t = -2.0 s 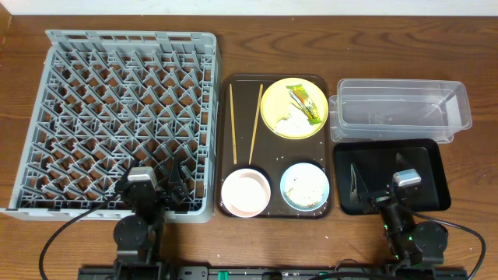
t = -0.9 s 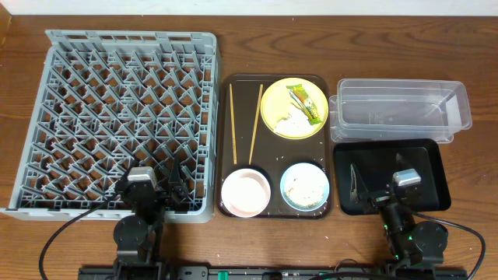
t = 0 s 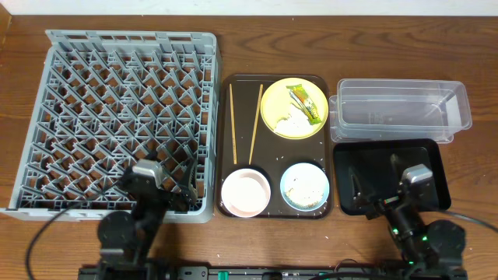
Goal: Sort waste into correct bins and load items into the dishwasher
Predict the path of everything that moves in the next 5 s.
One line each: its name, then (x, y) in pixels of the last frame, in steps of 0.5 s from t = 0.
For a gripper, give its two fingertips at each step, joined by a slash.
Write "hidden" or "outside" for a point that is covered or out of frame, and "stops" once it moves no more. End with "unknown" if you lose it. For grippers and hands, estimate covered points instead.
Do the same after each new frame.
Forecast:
green and yellow snack wrapper: (304, 103) (304, 103) (304, 103) (305, 105) (319, 77) (378, 91) (398, 109) stops
crumpled white napkin: (293, 122) (293, 122) (293, 122) (293, 122) (310, 95) (363, 101) (375, 113) stops
robot's left gripper: (158, 154)/(193, 158) (165, 130)/(200, 127) (172, 130)/(205, 127) stops
robot's right gripper: (351, 167)/(389, 157) (338, 126)/(372, 121) (285, 86)/(318, 75) (289, 101)/(304, 98) (305, 80)/(305, 80) (379, 71)/(379, 71) (345, 85)/(378, 90) (287, 158)/(311, 151) (280, 193)/(300, 185) (272, 191)/(287, 185) (275, 193)/(288, 189)

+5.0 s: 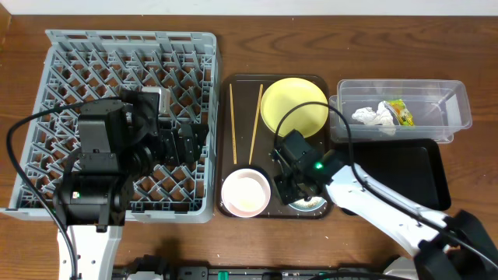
light blue bowl: (304, 187) (309, 184) (328, 172) (355, 173) (361, 164) (363, 160) (360, 159) (359, 159) (354, 160) (333, 171) (318, 173)
rice and food scraps: (304, 188) (309, 186) hidden (359, 180) (368, 188) (371, 189) (369, 186) stops
robot's left gripper: (172, 129)/(205, 127) (172, 130)/(205, 127) (172, 130)/(205, 127) (172, 130)/(205, 127) (172, 129)/(205, 127) (172, 129)/(205, 127) (172, 129)/(205, 127) (172, 129)/(205, 127) (172, 130)/(205, 127) (172, 129)/(205, 127) (173, 141)/(206, 137)
robot's right gripper: (275, 193)/(288, 189) (289, 190)/(289, 190) (310, 170)/(310, 170) (344, 168)/(344, 168) (365, 160)/(365, 160) (363, 158)/(363, 158) (363, 157)/(363, 157) (363, 157)/(363, 157) (357, 158)/(357, 158) (340, 169)/(340, 169) (296, 178)/(296, 178)

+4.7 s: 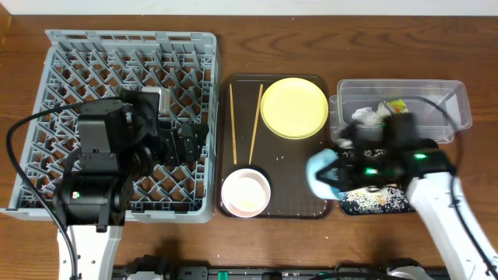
light blue bowl: (325, 175) (313, 171) (300, 167) stops
white cup: (247, 194) (247, 194) (247, 194) (251, 182) (253, 155) (247, 138) (247, 134) (260, 125) (242, 142) (228, 142) (220, 138)
robot's left gripper: (172, 129)/(205, 127) (173, 146)/(206, 142) (173, 148)/(206, 144) (168, 149)/(199, 138) (199, 132)/(207, 126) (224, 145)/(227, 143) (228, 148)/(230, 148) (230, 149)/(231, 149) (230, 149)/(231, 150) (229, 146)/(232, 146) (164, 163)/(184, 148)
robot's right gripper: (316, 176)/(316, 176) (288, 178)/(300, 174) (262, 175)/(277, 169) (261, 187)/(261, 187) (277, 128)/(277, 128) (253, 123)/(253, 123) (255, 117)/(255, 117) (271, 109)/(271, 109) (246, 127)/(246, 127) (244, 129)/(245, 117) (278, 129)/(290, 131)

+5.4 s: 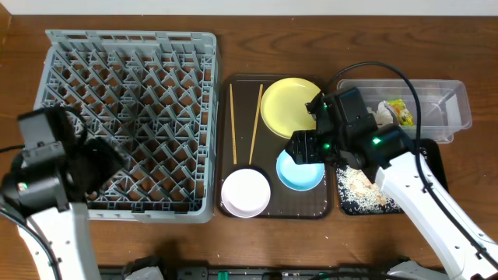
white cup: hidden (84, 174) (96, 179) stops
wooden chopstick: (256, 124) (256, 124) (256, 124) (256, 124) (256, 124) (256, 124) (256, 124) (256, 125) (245, 121) (210, 96) (208, 113)
robot's left gripper: (90, 183)/(111, 158) (77, 188)/(91, 162) (86, 191)/(104, 157) (144, 160)/(176, 144) (194, 168)/(226, 169) (211, 166)/(241, 169) (239, 132)/(258, 134) (247, 138)/(258, 140) (246, 140)/(247, 140) (198, 113)/(200, 113) (188, 124)/(202, 125)
robot's right gripper: (287, 148)/(311, 147) (290, 147)/(314, 146) (289, 148)/(313, 146) (280, 152)/(301, 148) (286, 154)/(304, 151) (300, 150)/(319, 151) (300, 151)/(321, 152) stops

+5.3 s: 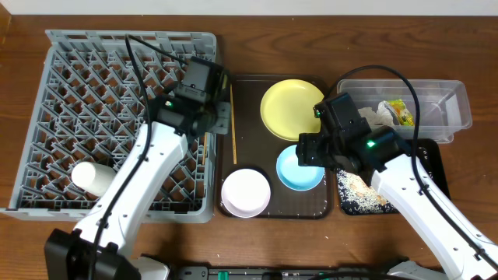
wooden chopstick: (233, 124) (233, 124) (234, 124) (234, 124) (234, 124) (234, 124) (235, 117) (237, 110) (213, 119) (202, 124) (202, 124)
robot's left gripper: (208, 115)/(224, 115) (229, 124)/(243, 124) (232, 133)/(239, 133) (234, 117)/(238, 117) (204, 109)/(219, 108) (228, 128)/(239, 128) (236, 134)/(238, 134) (232, 111)/(234, 111) (195, 121)/(197, 121) (196, 124)/(213, 123) (250, 134)/(267, 136)
robot's right gripper: (298, 150)/(323, 152) (297, 150)/(323, 151) (296, 148)/(322, 150) (296, 148)/(322, 150) (296, 148)/(322, 150) (296, 148)/(322, 150) (295, 148)/(322, 149) (295, 148)/(322, 149) (295, 148)/(322, 149) (295, 148)/(322, 149) (313, 149)/(350, 159)

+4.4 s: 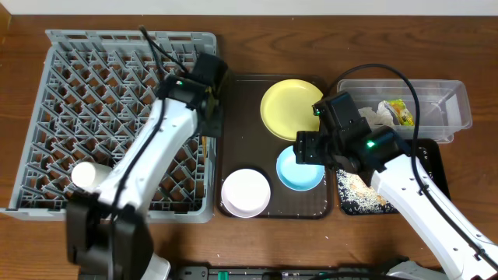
light blue bowl: (300, 167) (300, 167) (298, 166) (292, 159) (223, 122) (162, 96) (148, 91) (145, 93) (145, 97) (150, 101) (166, 115)
robot's left gripper: (193, 126)/(209, 126) (242, 130)/(260, 132) (270, 156)/(284, 159) (269, 154)/(270, 154) (172, 120)/(173, 120) (143, 91)/(144, 91) (139, 87)/(140, 86) (130, 90)/(131, 90) (131, 94)/(132, 94) (143, 96)/(147, 96) (161, 117)/(184, 116)
robot's right gripper: (295, 148)/(322, 149) (306, 152)/(342, 159) (327, 149)/(365, 163) stops

